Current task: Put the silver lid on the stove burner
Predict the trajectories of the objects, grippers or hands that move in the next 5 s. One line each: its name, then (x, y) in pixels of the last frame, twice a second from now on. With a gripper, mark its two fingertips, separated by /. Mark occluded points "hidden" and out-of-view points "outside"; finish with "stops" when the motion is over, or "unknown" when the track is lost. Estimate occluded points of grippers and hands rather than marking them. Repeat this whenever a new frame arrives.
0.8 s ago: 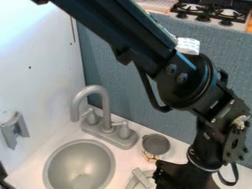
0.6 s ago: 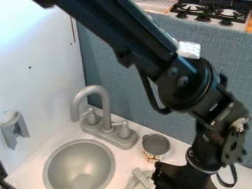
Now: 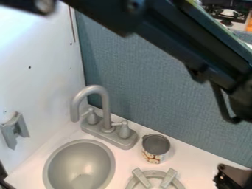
white shaker with silver lid: hidden hidden hidden hidden hidden hidden hidden (177, 181) (161, 180) (159, 182) (159, 182)
black robot gripper: outside outside outside outside outside outside outside (168, 175)/(187, 184) (153, 173)/(170, 182) (152, 174)/(169, 183) (150, 173)/(170, 183)

